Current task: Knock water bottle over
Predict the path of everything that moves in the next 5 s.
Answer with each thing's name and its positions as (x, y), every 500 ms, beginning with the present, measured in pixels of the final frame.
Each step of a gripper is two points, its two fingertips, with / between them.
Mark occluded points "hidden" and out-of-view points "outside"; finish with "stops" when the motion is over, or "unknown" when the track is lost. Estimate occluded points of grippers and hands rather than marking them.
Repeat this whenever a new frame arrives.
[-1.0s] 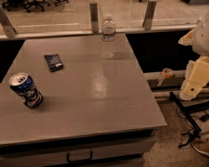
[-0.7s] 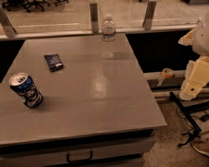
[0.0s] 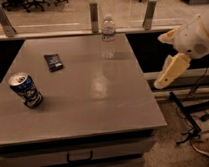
clear plastic water bottle: (108, 38) (108, 38) (108, 38) (108, 38) (108, 38) (105, 38) (102, 39) (99, 41) (94, 44) (90, 55) (89, 67)
robot gripper with yellow fingers: (157, 85)/(159, 38) (133, 73)/(138, 36) (114, 65)/(124, 37) (110, 57)/(125, 34) (105, 48)/(125, 28) (98, 41)/(111, 27) (96, 40)/(104, 28) (94, 43)/(99, 30) (89, 49)/(91, 31) (87, 64)/(82, 47) (87, 77)/(80, 63)

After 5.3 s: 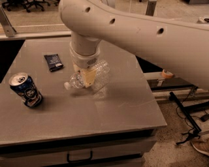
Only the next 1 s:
robot gripper with yellow fingers: (88, 86)/(78, 73) (97, 87)/(76, 56) (107, 77)/(88, 37)

